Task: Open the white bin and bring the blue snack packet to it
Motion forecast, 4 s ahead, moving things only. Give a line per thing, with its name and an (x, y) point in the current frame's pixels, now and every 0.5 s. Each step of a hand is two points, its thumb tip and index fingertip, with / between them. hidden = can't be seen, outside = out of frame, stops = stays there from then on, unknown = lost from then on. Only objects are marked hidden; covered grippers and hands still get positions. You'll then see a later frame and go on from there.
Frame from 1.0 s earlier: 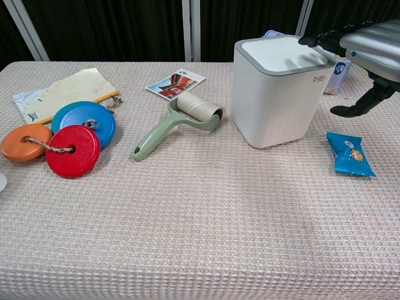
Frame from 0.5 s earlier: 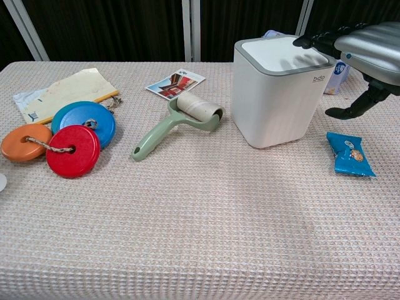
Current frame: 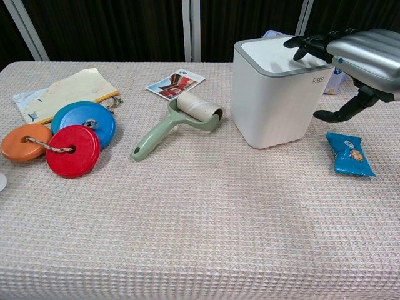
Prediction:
white bin lid: (284, 55) (275, 34) (271, 26) stops
blue snack packet: (349, 154) (349, 154) (349, 154) (349, 154) (349, 155) (357, 153) (375, 102) (360, 29) (312, 22)
five-fingered robot hand: (314, 114)/(284, 44) (331, 92)/(307, 13) (365, 127)/(339, 54) (369, 167)/(340, 107) (355, 175)/(329, 131) (354, 165)/(342, 142) (358, 156)/(353, 142) outside (307, 31)/(317, 15)

